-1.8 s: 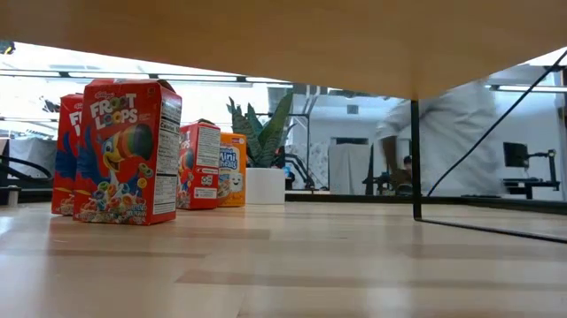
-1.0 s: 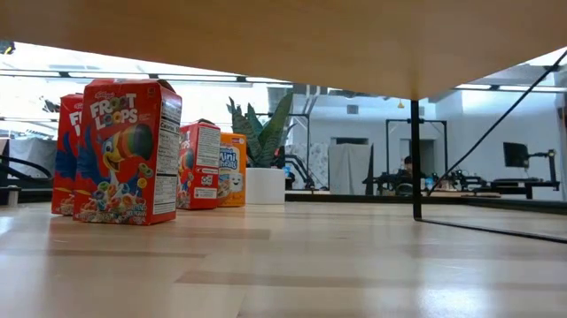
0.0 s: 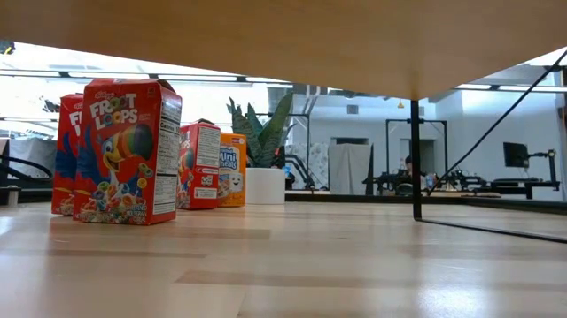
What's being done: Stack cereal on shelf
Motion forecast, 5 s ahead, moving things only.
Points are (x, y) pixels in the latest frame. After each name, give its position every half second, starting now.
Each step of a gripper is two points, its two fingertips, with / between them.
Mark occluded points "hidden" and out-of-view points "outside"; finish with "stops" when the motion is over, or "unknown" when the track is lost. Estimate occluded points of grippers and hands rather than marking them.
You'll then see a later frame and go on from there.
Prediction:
black robot gripper: outside outside outside outside outside outside outside outside (234, 88)/(242, 87) (223, 123)/(230, 123) (223, 140)/(225, 141)

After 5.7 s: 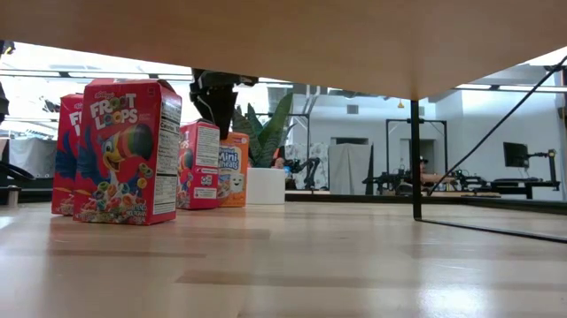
orange Mini Wheats cereal box: (228, 170) (229, 159) (234, 122) (240, 77) hidden hidden hidden hidden hidden hidden hidden
black robot gripper: (223, 140)/(225, 141) (225, 129)/(227, 131) (230, 92)/(231, 94) (234, 45)/(236, 49) outside outside outside outside outside outside outside

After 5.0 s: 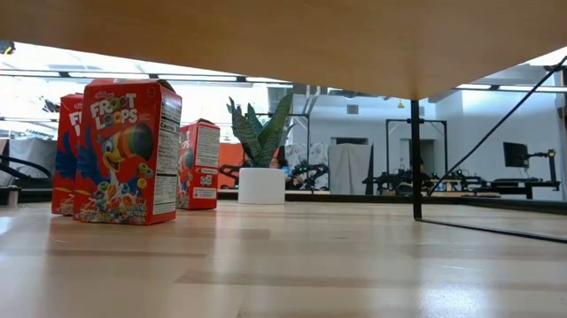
red Froot Loops cereal box: (196, 165) (196, 165) (196, 165) (196, 165) (196, 165) (196, 165) (196, 165) (196, 165) (195, 165) (192, 165) (198, 127)
black robot gripper: outside outside outside outside outside outside outside (189, 108)/(214, 114) (184, 136)/(208, 140) (186, 140)/(200, 142) (194, 102)/(207, 105)

